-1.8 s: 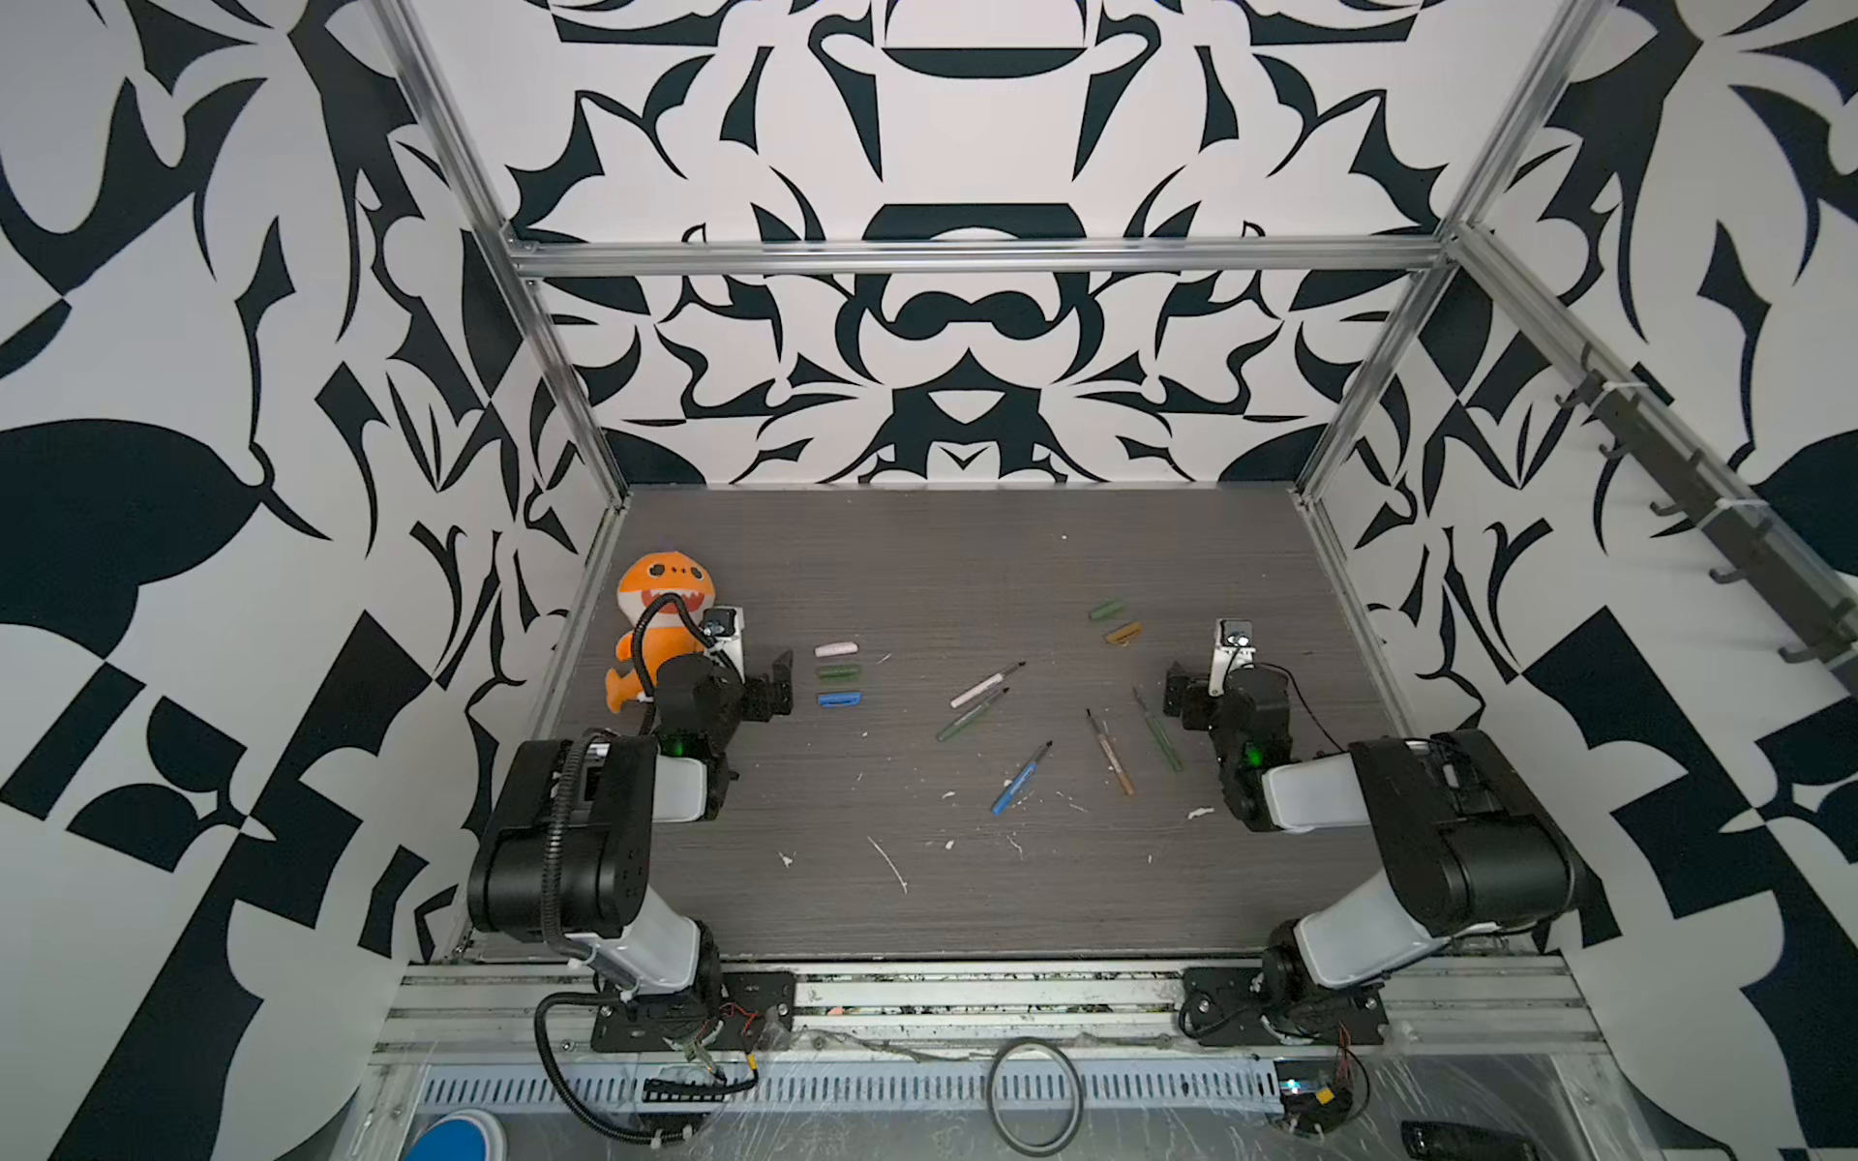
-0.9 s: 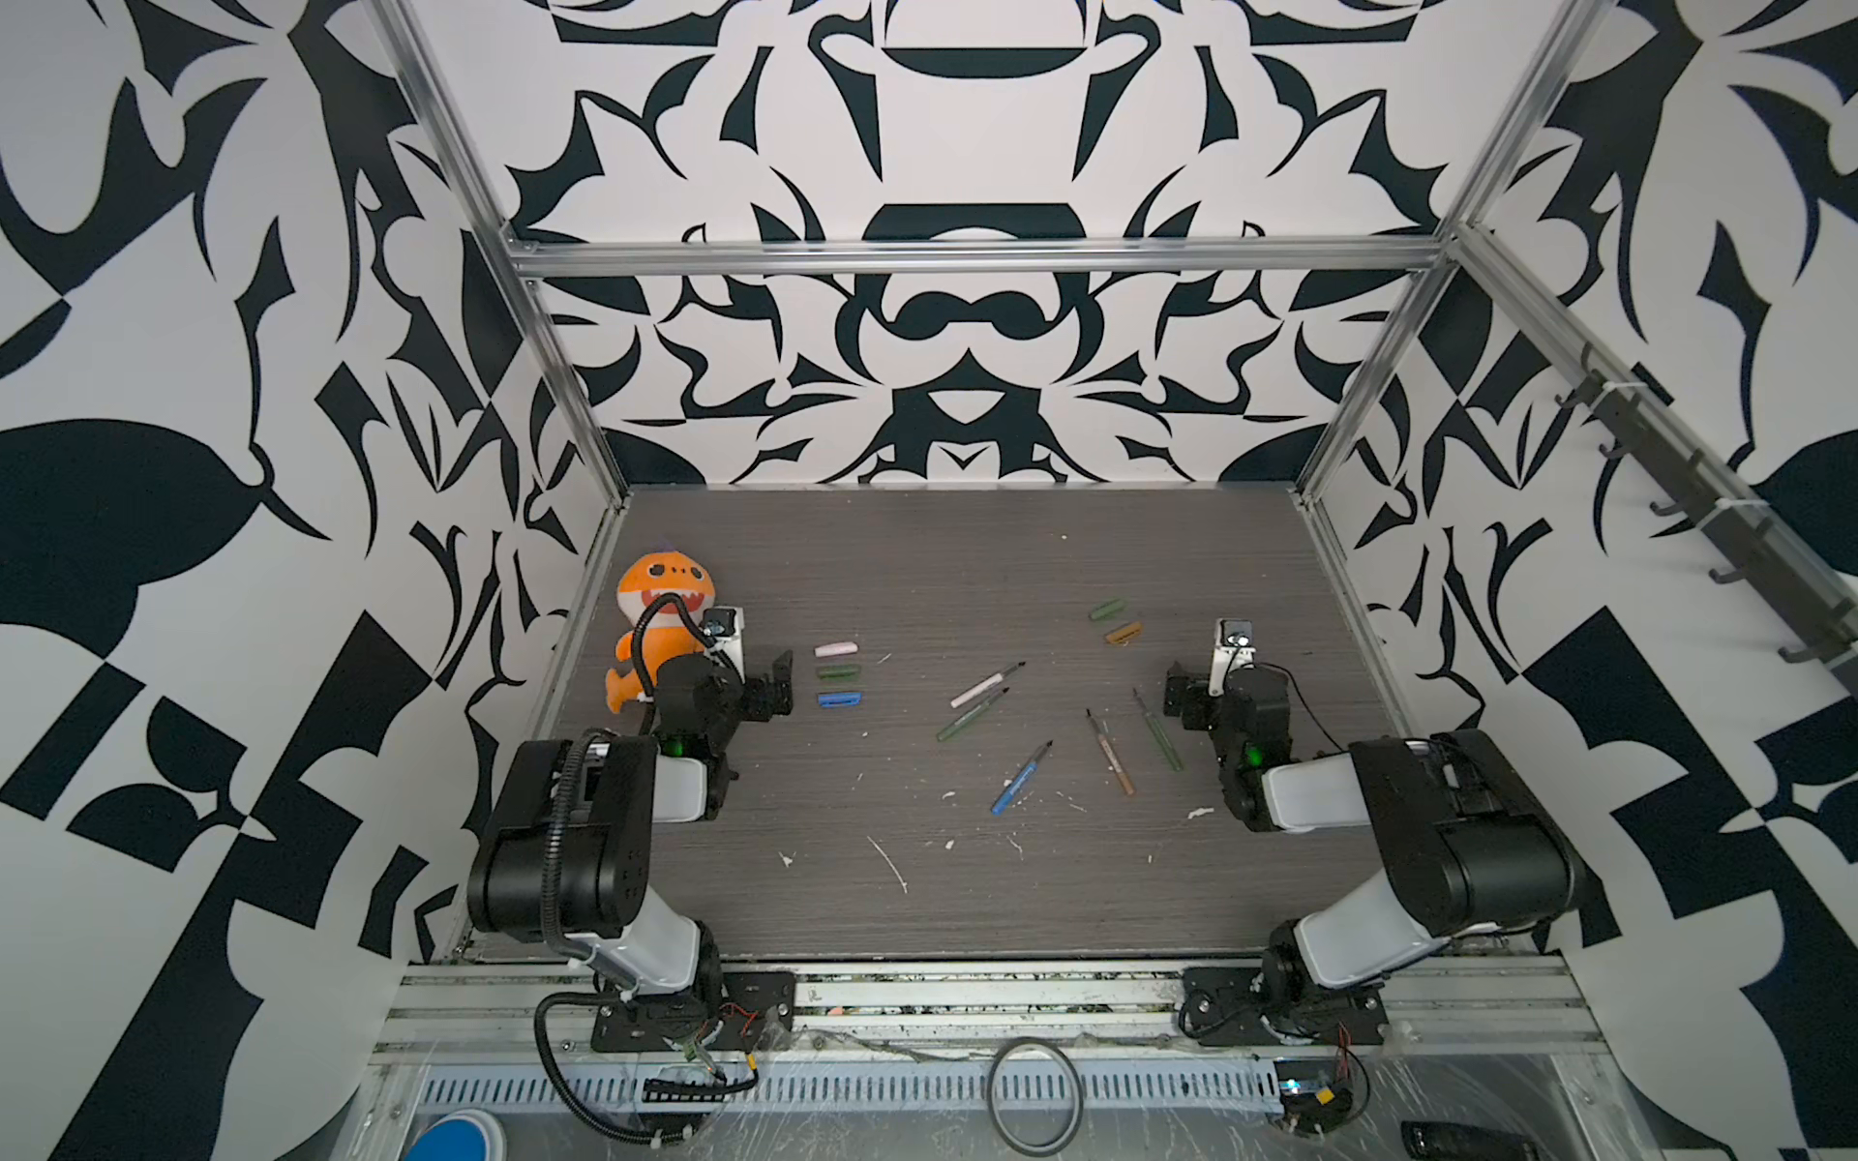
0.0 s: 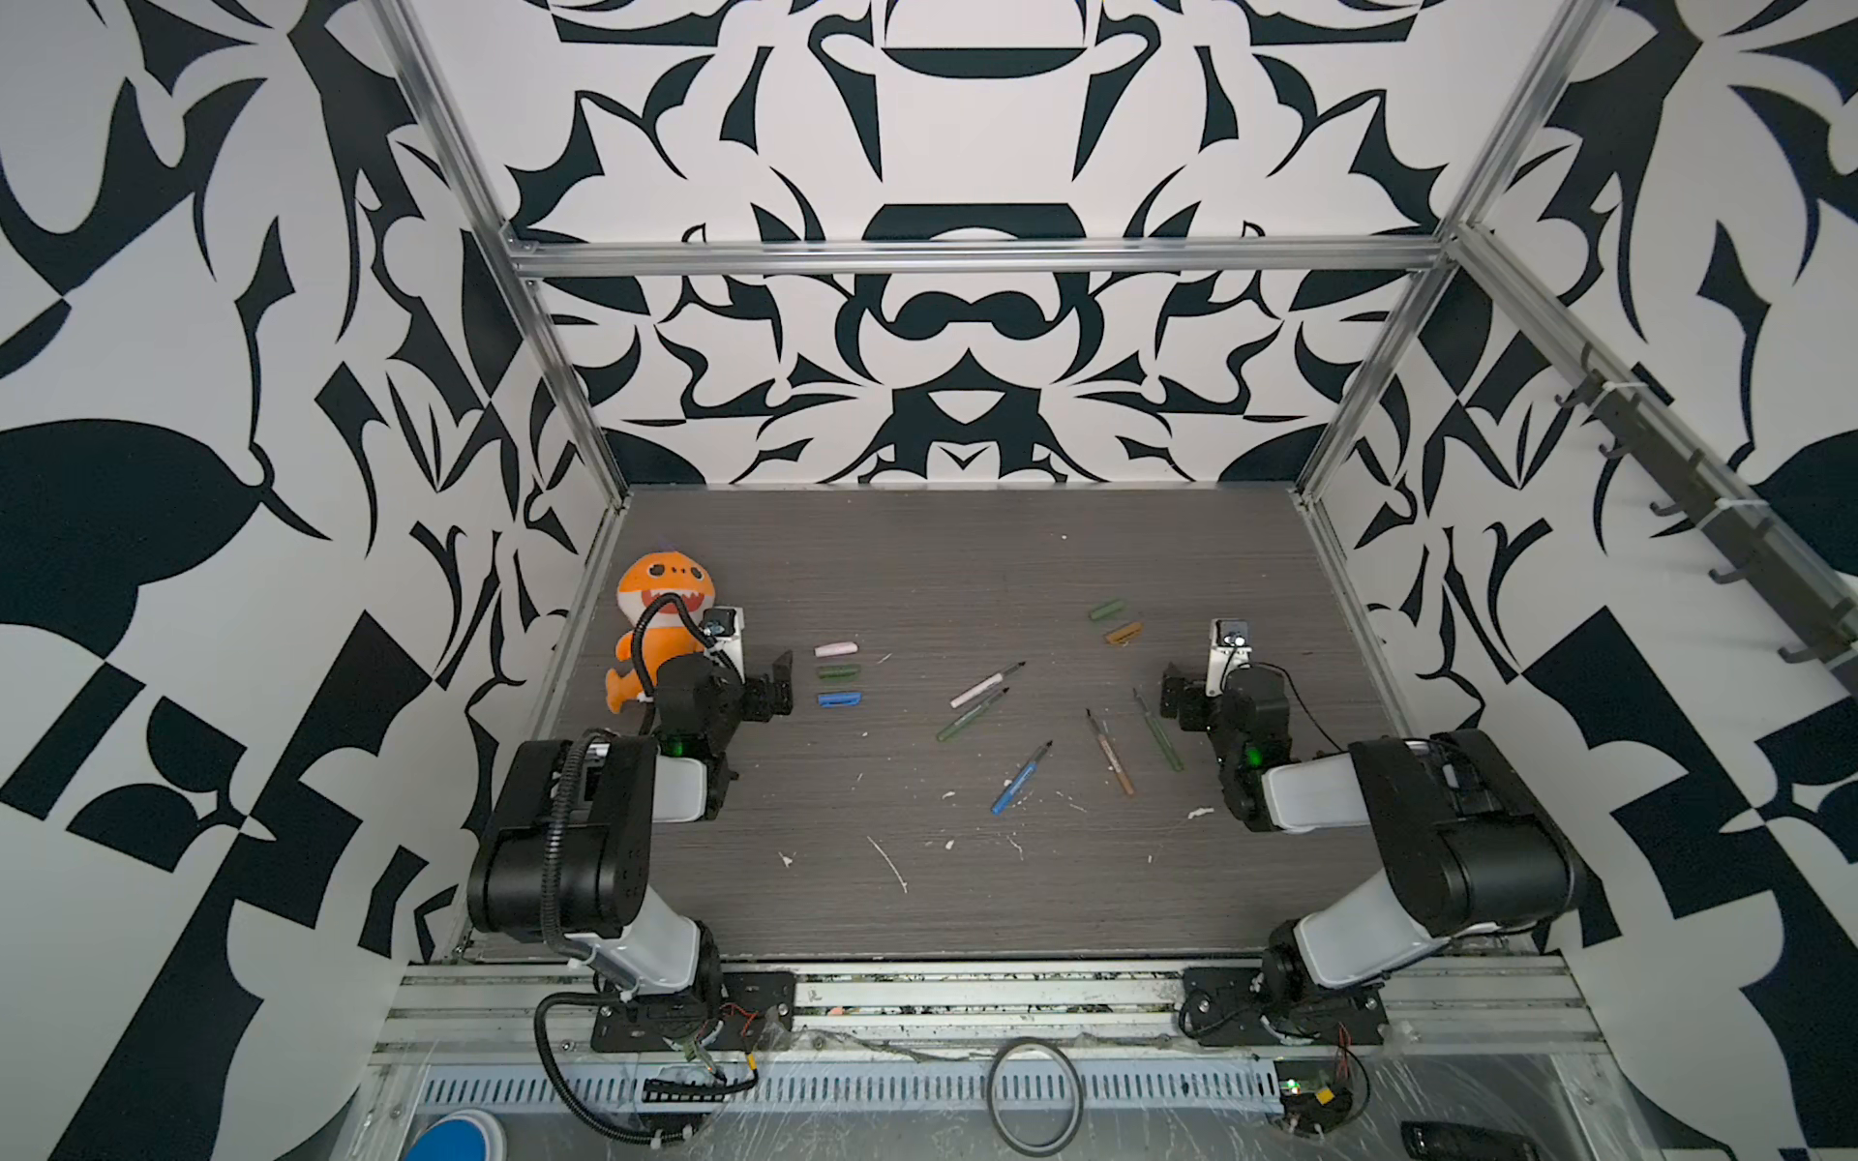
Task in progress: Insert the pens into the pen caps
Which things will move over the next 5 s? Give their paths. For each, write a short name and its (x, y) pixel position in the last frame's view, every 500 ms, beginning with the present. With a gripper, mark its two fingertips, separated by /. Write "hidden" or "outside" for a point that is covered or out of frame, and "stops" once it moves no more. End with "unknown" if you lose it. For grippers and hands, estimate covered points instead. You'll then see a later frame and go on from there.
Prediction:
orange pen: (1109, 752) (1109, 752) (1109, 752) (1109, 752) (1109, 752) (1109, 752) (1109, 752) (1111, 754) (1110, 733) (1075, 668) (1041, 623)
robot's left gripper: (720, 650)/(787, 654) (676, 537)/(757, 530) (698, 511)/(754, 476) (931, 585)/(981, 577) (981, 644)/(1025, 640) (973, 640)/(1019, 639) (972, 639)/(1018, 639) (972, 639)/(1018, 639) (971, 637)/(1020, 638) (997, 639)/(1026, 647) (1022, 645)/(1037, 652)
robot's right gripper: (1173, 666)/(1245, 668) (1207, 516)/(1285, 534) (1152, 606)/(1171, 608) (1109, 707)/(1126, 703) (1104, 742)/(1120, 736) (1093, 744)/(1104, 740) (1092, 738)/(1103, 735) (1099, 743)/(1108, 741) (1100, 733)/(1107, 732) (1074, 637)/(1080, 637) (1035, 602)/(1041, 602)

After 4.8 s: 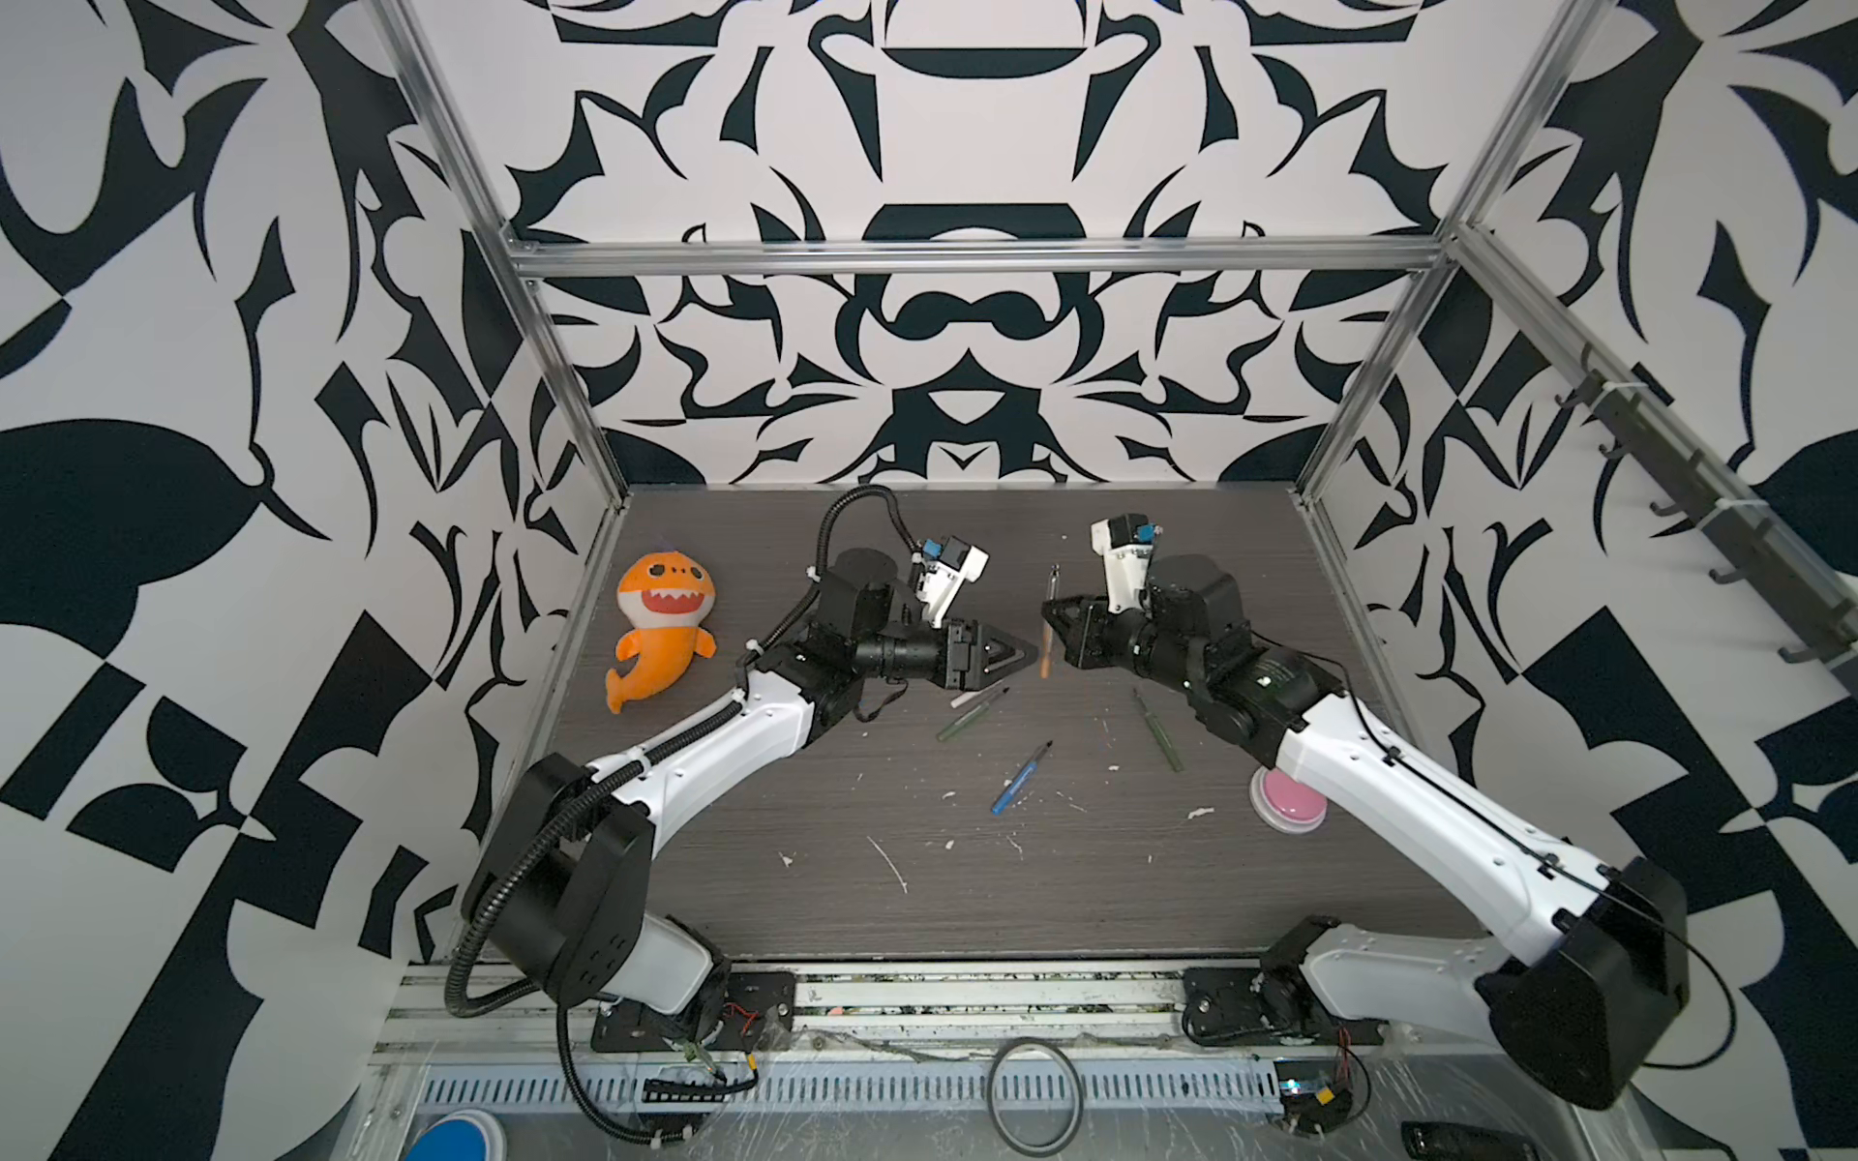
robot's right gripper: (1047, 606)/(1053, 606) (1029, 599)/(1035, 599) (1017, 601)/(1022, 602) (1017, 605)/(1045, 608) (1151, 590)/(1192, 604) (1108, 610)/(1159, 619) (1111, 626)/(1157, 631) (1135, 657)/(1175, 660) (1139, 629)/(1175, 634) (1131, 606)/(1154, 609) (1122, 634)/(1138, 636)

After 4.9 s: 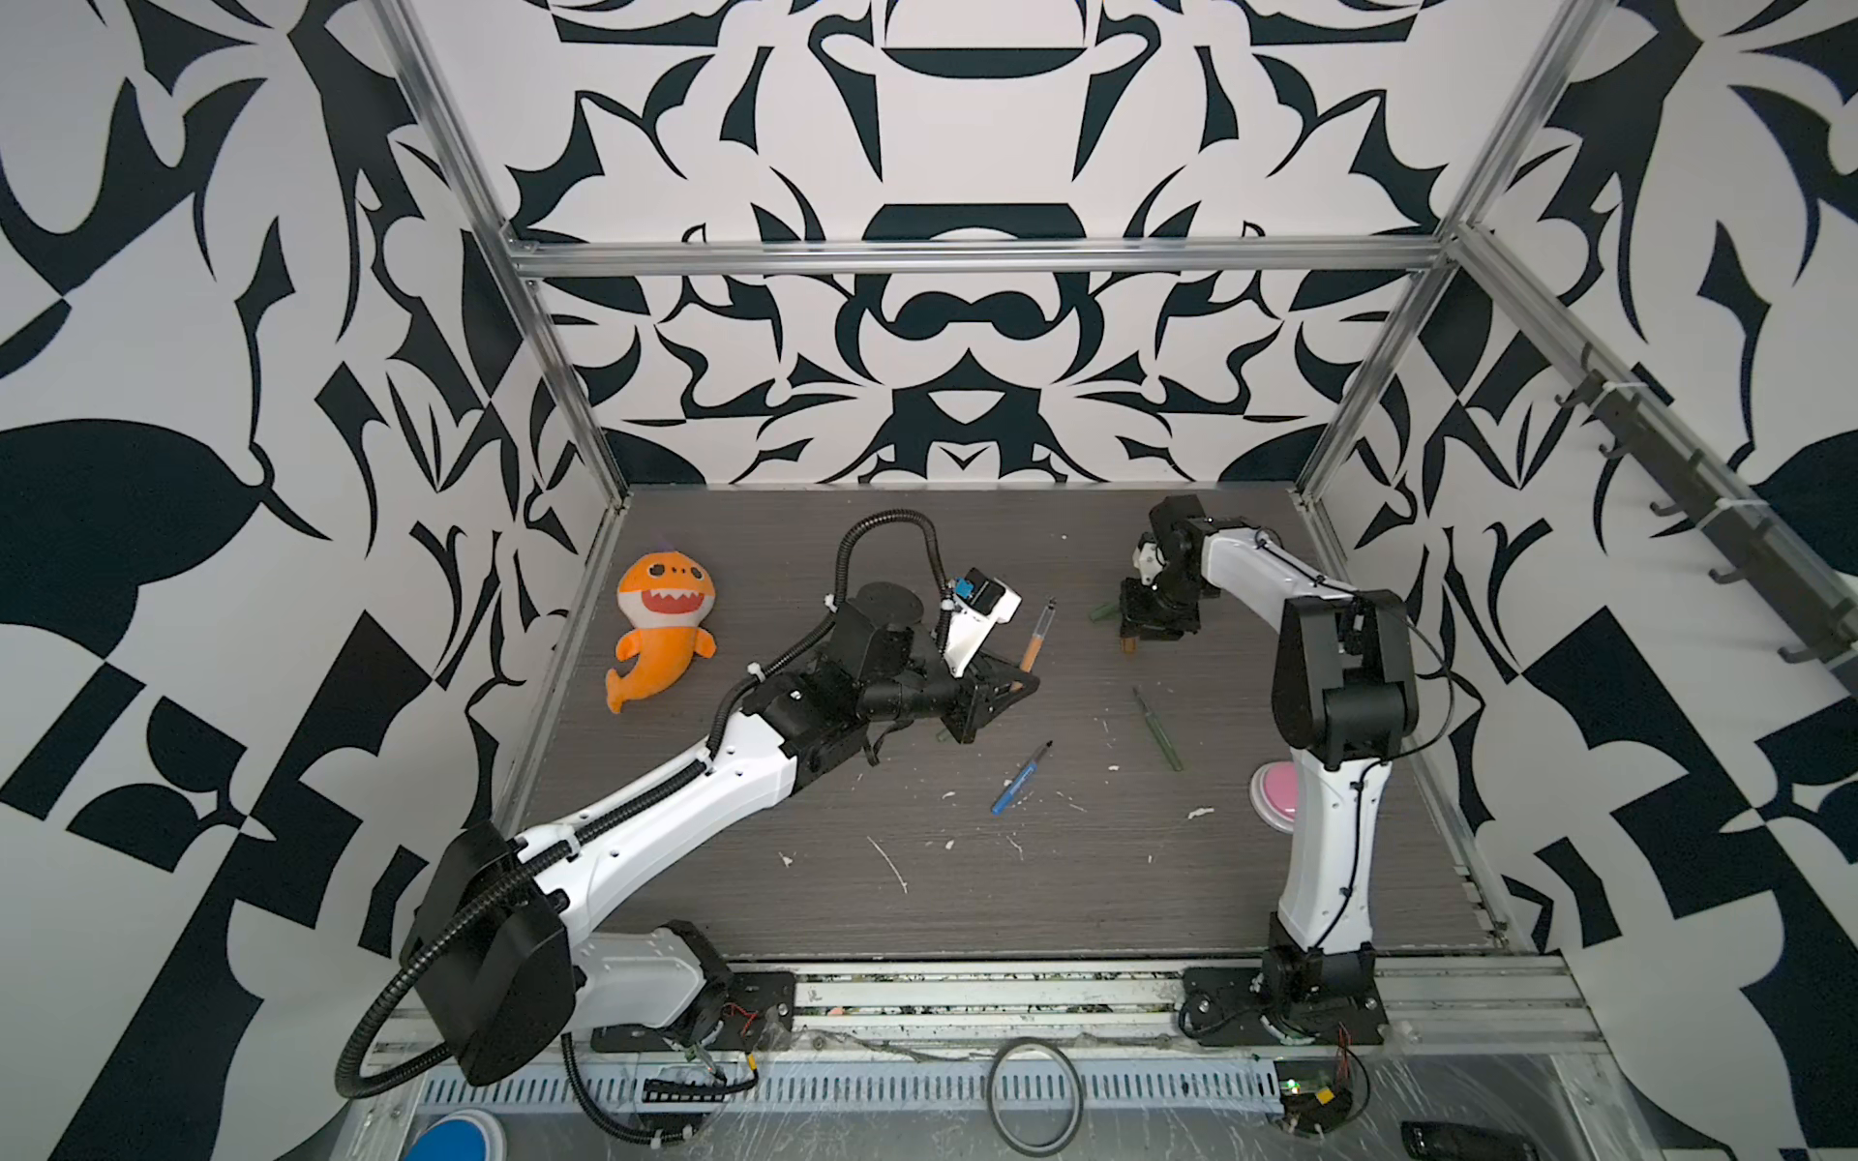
orange pen cap: (1129, 636) (1129, 634) (1129, 633) (1132, 633) (1074, 586) (1071, 557) (1048, 557) (1046, 562) (1041, 579) stops
robot's right gripper: (1121, 633)/(1139, 635) (1123, 630)/(1136, 632) (1120, 630)/(1130, 632) (1120, 629)/(1128, 631) (1069, 577)/(1076, 576) (1067, 545)/(1073, 543) (1046, 548)/(1051, 546) (1040, 556)/(1046, 554) (1034, 573)/(1039, 571) (1030, 589)/(1035, 587) (1026, 600)/(1031, 598)

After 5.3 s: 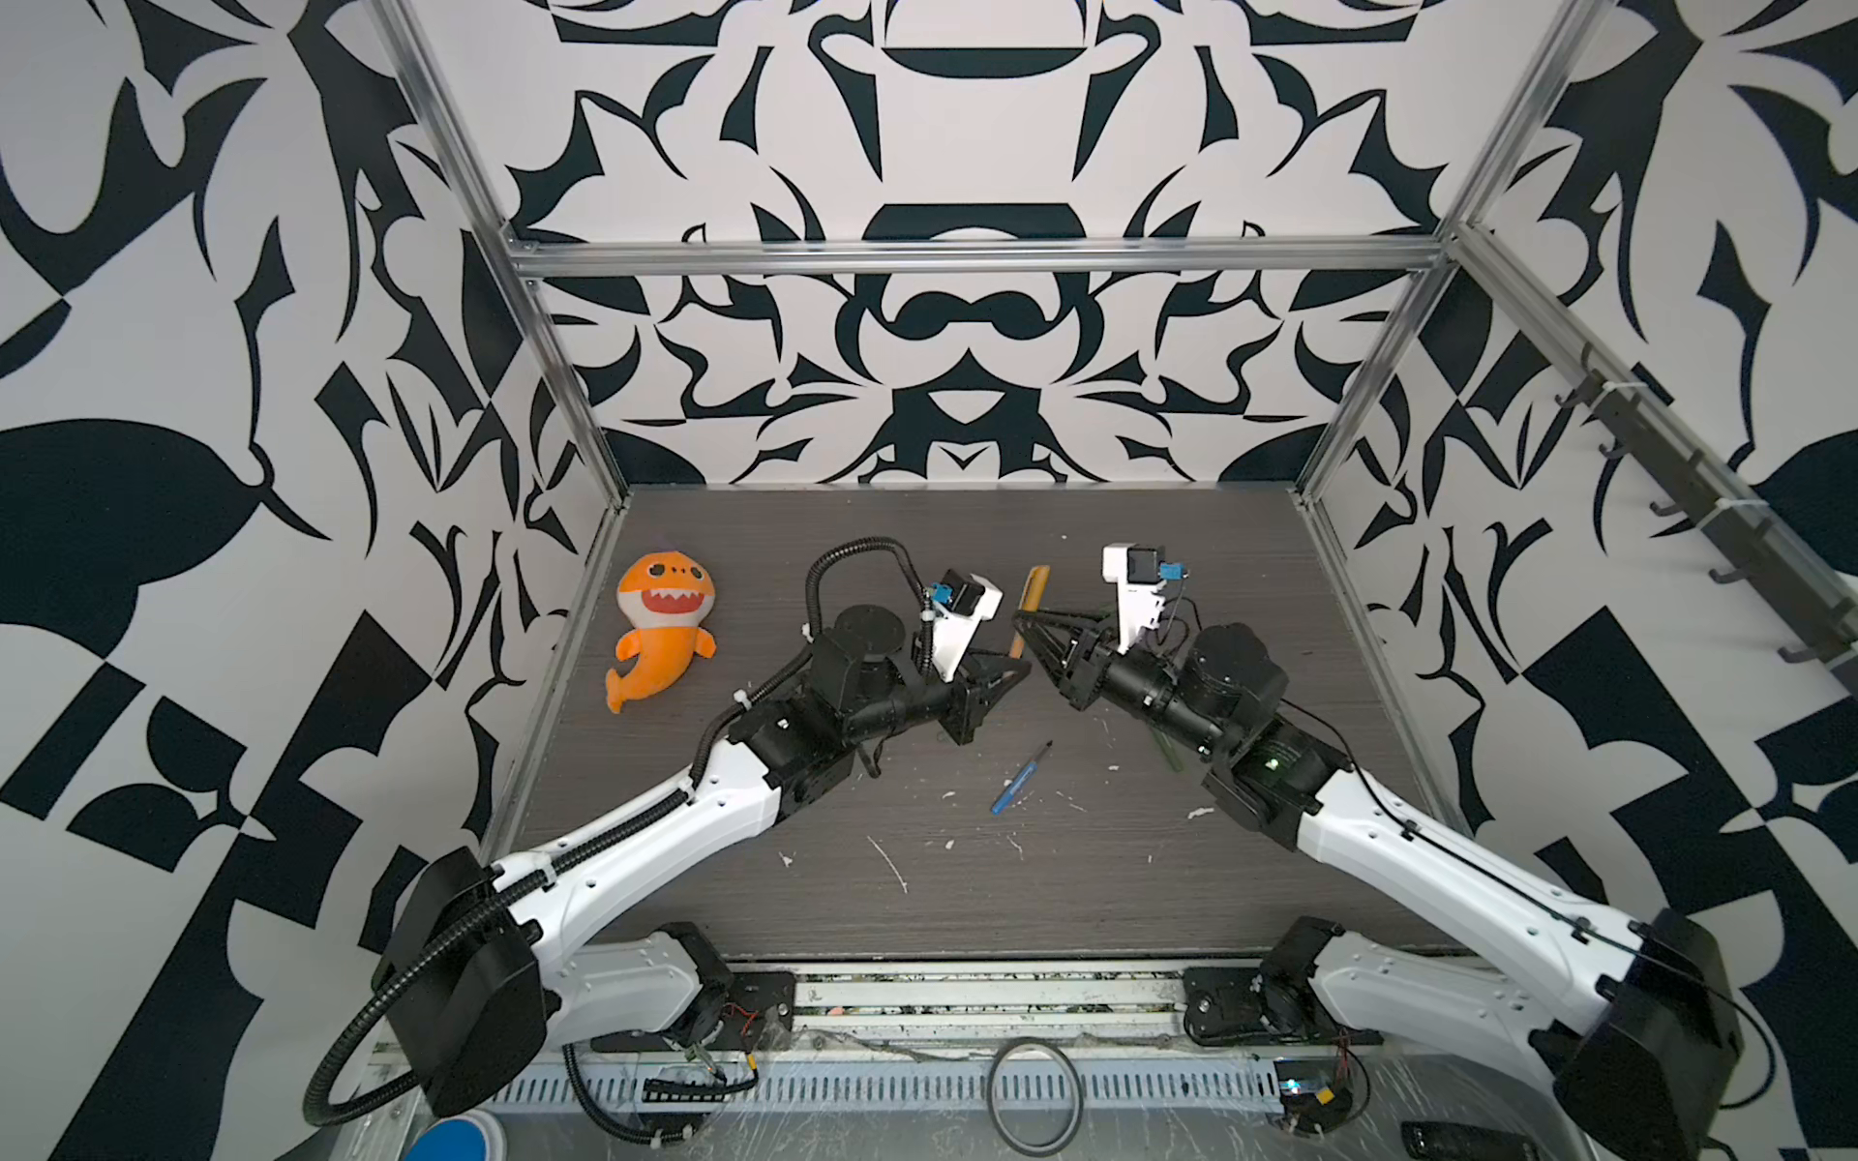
orange pen: (1019, 633) (1021, 621) (1018, 629) (1015, 639) (1013, 648) (1015, 653) (1012, 659) (1001, 656) (999, 656) (972, 653) (926, 627)
orange pen cap: (1031, 592) (1039, 575) (1036, 585) (1031, 596) (1025, 611) (1027, 621) (1024, 627) (1013, 627) (1009, 627) (976, 625) (927, 593)
robot's left gripper: (1021, 661)/(1028, 668) (1024, 640)/(1031, 648) (1021, 644)/(1028, 652) (1022, 646)/(1028, 654) (1015, 659)/(1022, 666) (1014, 665)/(1021, 672) (1010, 669)/(1017, 676) (1000, 668)/(1006, 675) (1000, 673)/(1007, 679) (974, 685)/(980, 691) (922, 669)/(930, 672)
robot's right gripper: (1016, 615)/(1023, 612) (1035, 609)/(1056, 599) (1032, 552)/(1058, 543) (1018, 566)/(1024, 564) (1013, 583)/(1018, 580) (1014, 598)/(1020, 595) (1009, 610)/(1015, 607) (1001, 613)/(1007, 610) (1001, 617)/(1007, 614) (979, 614)/(999, 606) (1057, 650)/(1083, 644)

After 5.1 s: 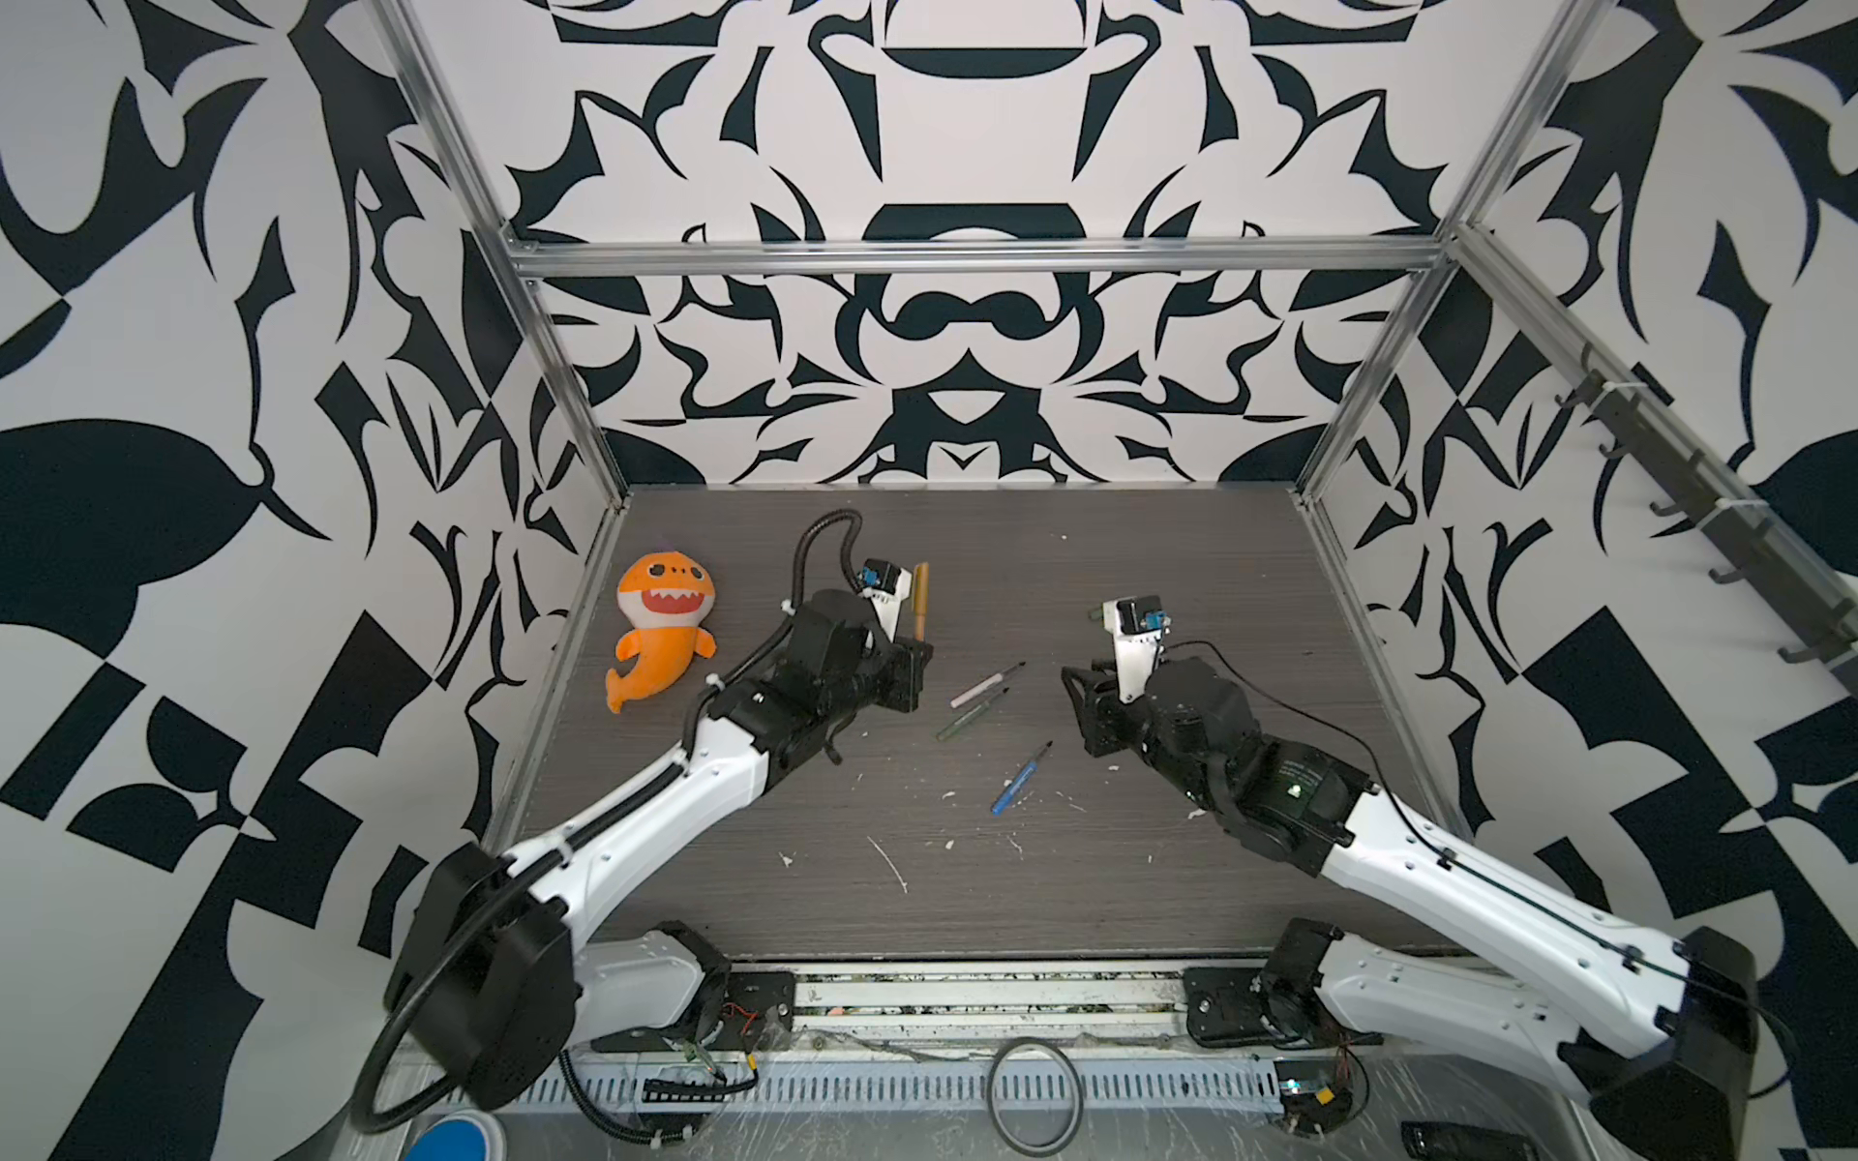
orange pen cap: (920, 589) (950, 603) (961, 621) (961, 621) (961, 621) (961, 621) (961, 621) (961, 621) (961, 621) (961, 621) hidden
green pen: hidden hidden hidden hidden (1155, 729) (1155, 729) (1155, 729) (1155, 729) (1154, 729) (1153, 729) (1108, 688)
robot's left gripper: (920, 650)/(929, 652) (935, 637)/(943, 638) (925, 654)/(937, 656) (922, 637)/(945, 641) (943, 582)/(967, 591) (961, 594)/(984, 600) (968, 589)/(989, 595) (969, 586)/(990, 592) (970, 587)/(992, 594) (970, 587)/(992, 594) (975, 598)/(1001, 612)
robot's right gripper: (1064, 669)/(1090, 663) (1103, 685)/(1135, 682) (1109, 692)/(1140, 690) (1107, 688)/(1138, 687) (1134, 713)/(1136, 713) (1148, 708)/(1171, 706) (1140, 711)/(1164, 710) (1144, 718)/(1161, 717) (1152, 715)/(1164, 716) (1152, 717)/(1158, 718) (1092, 624)/(1098, 624)

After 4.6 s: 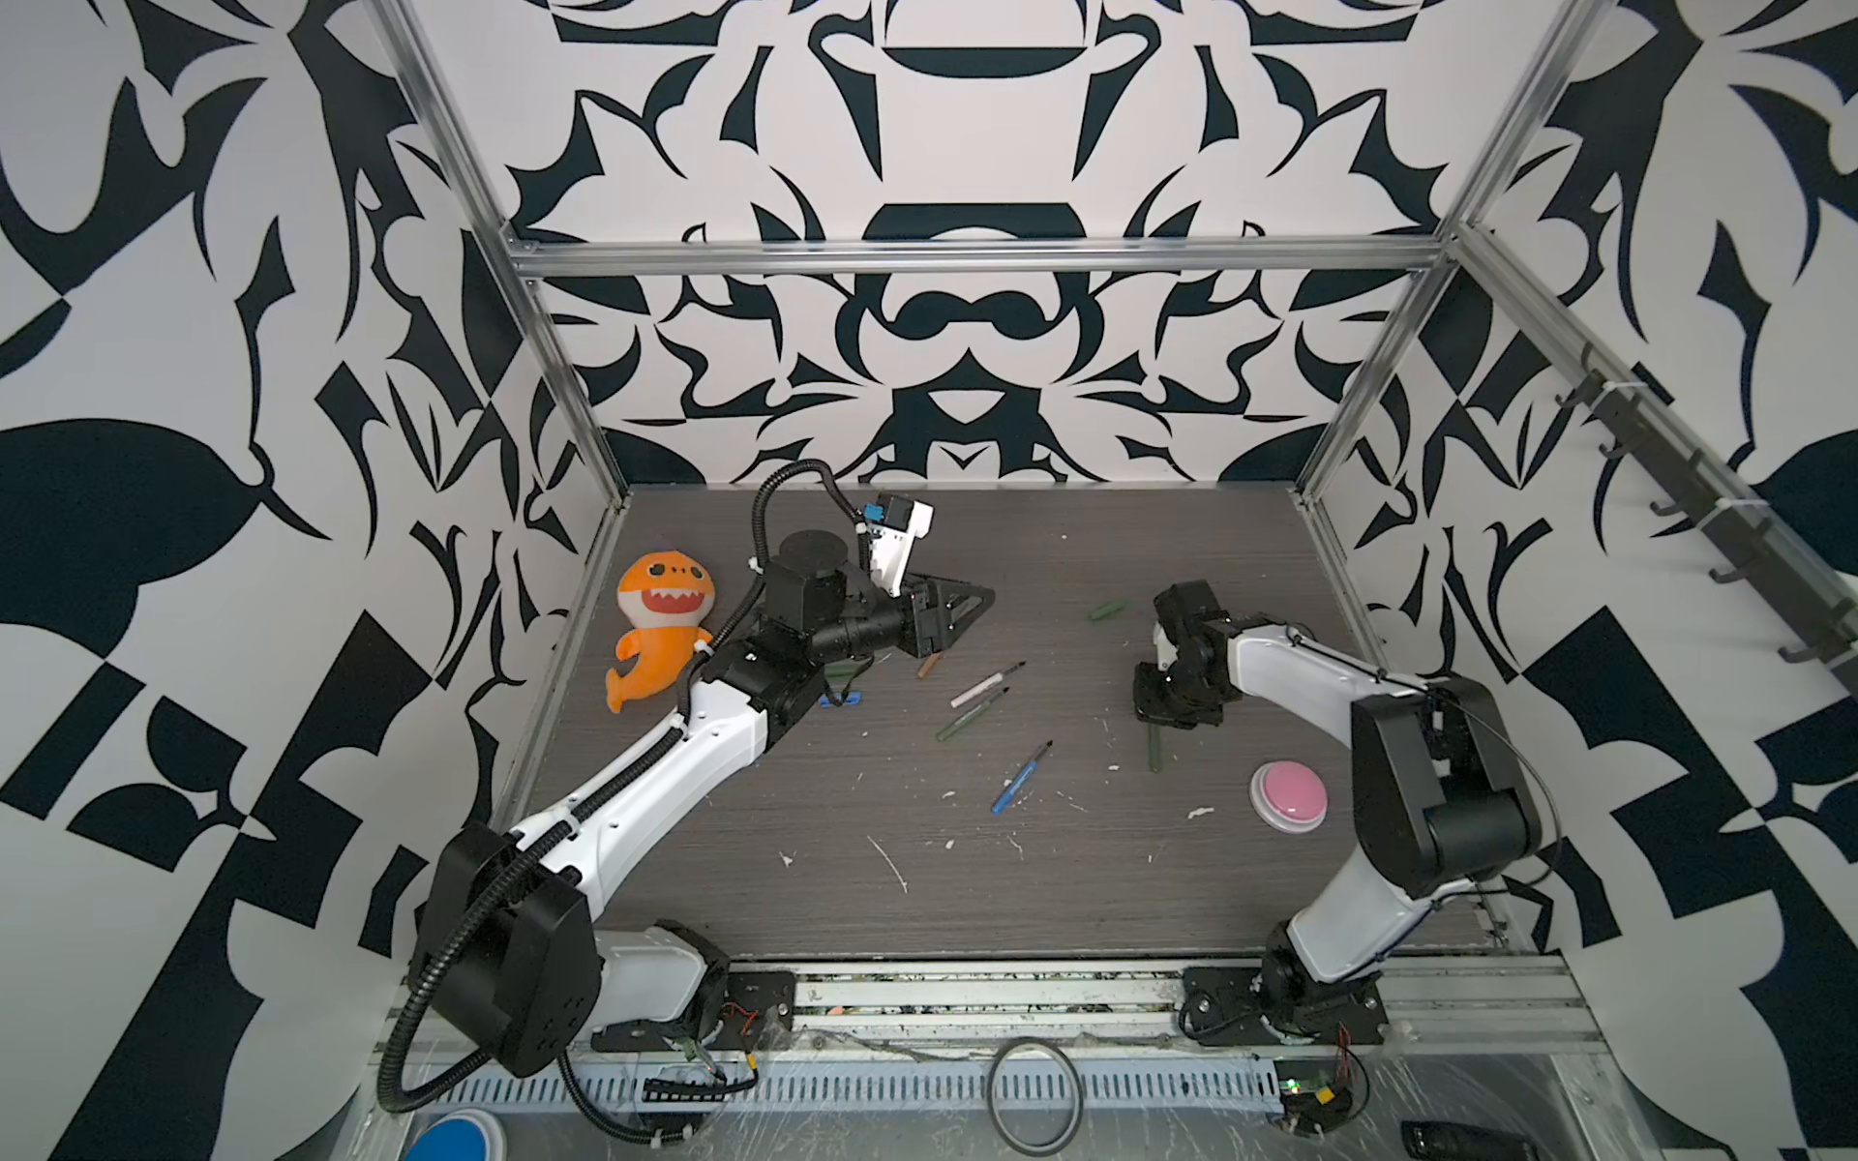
green pen: (1153, 729) (1097, 678) (1041, 627) (1011, 609) (1004, 609) (991, 607) (1008, 623) (1025, 639) stops
robot's left gripper: (971, 589)/(993, 597) (980, 600)/(1004, 615) (1009, 626)/(1026, 641) (1018, 634)/(1024, 640) (1019, 635)/(1022, 639) (998, 625)/(1003, 629) (1020, 647)/(1026, 654) (1030, 658)/(1036, 666) stops
robot's right gripper: (1148, 716)/(1153, 717) (1076, 612)/(1082, 612) (1029, 591)/(1034, 591) (1005, 597)/(1010, 596) (1002, 596)/(1010, 595) (1066, 565)/(1088, 565) (1120, 595)/(1161, 606) (1097, 596)/(1136, 604) (1100, 615)/(1138, 621) (1125, 620)/(1158, 626) (1124, 598)/(1149, 603)

